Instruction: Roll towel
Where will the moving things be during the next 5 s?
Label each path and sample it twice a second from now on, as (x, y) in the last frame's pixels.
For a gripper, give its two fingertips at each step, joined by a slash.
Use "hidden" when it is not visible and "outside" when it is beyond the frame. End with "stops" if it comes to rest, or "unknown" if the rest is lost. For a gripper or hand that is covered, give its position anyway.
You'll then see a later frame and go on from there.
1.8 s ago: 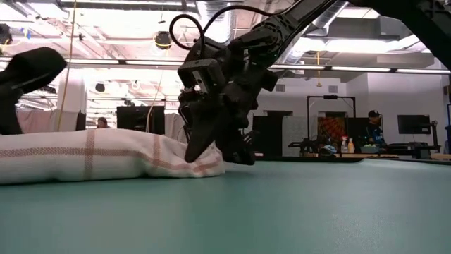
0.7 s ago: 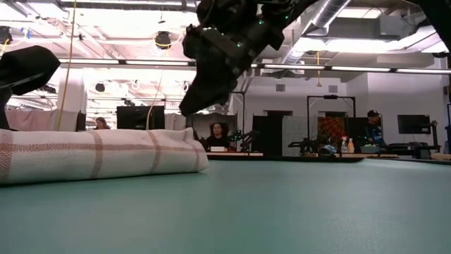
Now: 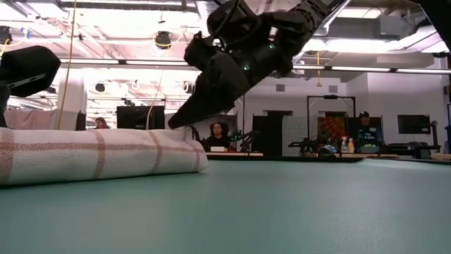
white towel with red stripes: (88, 155) (85, 155) (82, 152) (82, 153) (84, 155) (87, 157) (91, 158) (95, 158) (100, 158) (105, 158) (113, 157)
left gripper: (6, 148)/(13, 143) (4, 147)/(12, 142) (39, 106)/(46, 102) (45, 113)/(53, 109) (42, 135)/(50, 130) (37, 145)/(46, 140) (31, 149)/(39, 144) (37, 150)/(46, 145) (47, 151)/(57, 146) (53, 152)/(63, 147) (80, 129)/(90, 133)
right gripper: (172, 128)/(168, 123) (168, 147)/(167, 143) (168, 150)/(166, 147) (165, 143)/(163, 139) (161, 133)/(159, 129) (162, 132)/(160, 128) (166, 137)/(164, 134) (179, 143)/(176, 139) (194, 149)/(191, 144) (210, 152)/(207, 147) (221, 154)/(217, 149)

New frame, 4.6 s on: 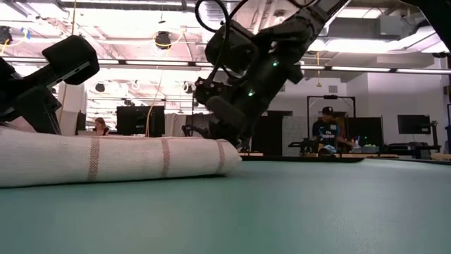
white towel with red stripes: (106, 158) (115, 157) (122, 158) (128, 159) (137, 160) (150, 161) (159, 160) (162, 160) (170, 160) (172, 159) (164, 155)
left gripper: (54, 152)/(63, 147) (86, 123)/(96, 129) (73, 128)/(84, 132) (49, 141)/(60, 139) (31, 153)/(45, 145) (35, 157)/(61, 145) (35, 159)/(69, 145) (41, 160)/(79, 146) (58, 162)/(89, 148) (63, 159)/(89, 149) (49, 155)/(75, 147)
right gripper: (214, 152)/(210, 147) (222, 155)/(218, 150) (236, 158)/(230, 152) (251, 161)/(242, 155) (269, 163)/(258, 157) (293, 144)/(284, 138) (286, 81)/(280, 72) (270, 151)/(262, 127) (280, 183)/(278, 157) (285, 177)/(291, 159) (289, 158)/(296, 143)

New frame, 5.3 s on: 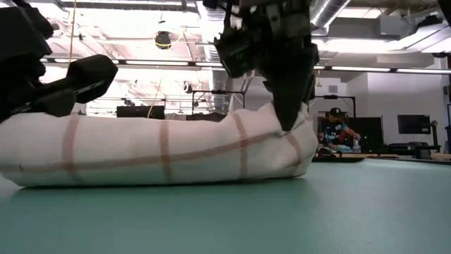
white towel with red stripes: (158, 150) (161, 151) (156, 151) (154, 151) (155, 154) (151, 157) (147, 157) stops
left gripper: (34, 152)/(56, 145) (28, 166)/(46, 150) (32, 128)/(43, 119) (50, 113)/(57, 108) (90, 133)/(99, 127) (96, 145)/(106, 140) (93, 146)/(102, 141) (93, 146)/(102, 141) (93, 146)/(102, 141) (81, 148)/(101, 142) (69, 149)/(100, 142)
right gripper: (286, 131)/(300, 121) (283, 160)/(295, 148) (278, 163)/(288, 150) (274, 164)/(283, 151) (274, 164)/(283, 151) (267, 165)/(277, 152) (261, 149)/(271, 142) (241, 122)/(245, 117) (209, 91)/(206, 85) (203, 118)/(200, 113) (196, 144)/(194, 140)

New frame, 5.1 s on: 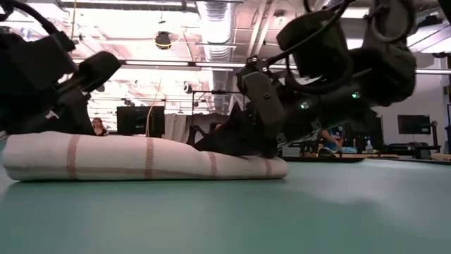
white towel with red stripes: (144, 159) (159, 157) (156, 157) (161, 161) (171, 162) (172, 161) (173, 159) (179, 159) (183, 162) stops
left gripper: (67, 150)/(100, 143) (16, 146)/(138, 120) (102, 90)/(106, 84) (118, 140)/(122, 135) (123, 156)/(128, 152) (112, 162)/(118, 155) (113, 105)/(117, 101) (127, 135)/(131, 130) (134, 147)/(139, 143) (128, 149)/(133, 145) (106, 148)/(111, 145)
right gripper: (195, 150)/(193, 146) (203, 150)/(199, 147) (203, 150)/(199, 147) (202, 150)/(198, 147) (205, 151)/(201, 147) (206, 152)/(203, 148) (209, 151)/(206, 148) (215, 151)/(212, 147) stops

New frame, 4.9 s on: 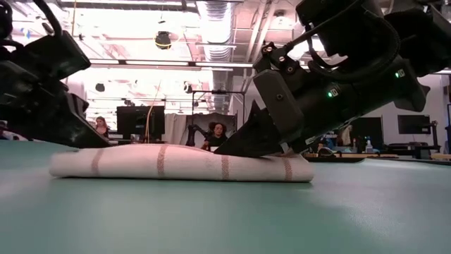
left gripper: (109, 150)/(114, 147) (96, 141)/(101, 138) (105, 47)/(109, 44) (91, 18)/(96, 15) (87, 33)/(92, 29) (83, 52)/(87, 48) (80, 64)/(85, 59) stops
right gripper: (216, 154)/(214, 151) (222, 143)/(219, 138) outside (331, 37)/(328, 32) (352, 50)/(350, 44) (355, 66)/(353, 58) (357, 75)/(355, 66) stops

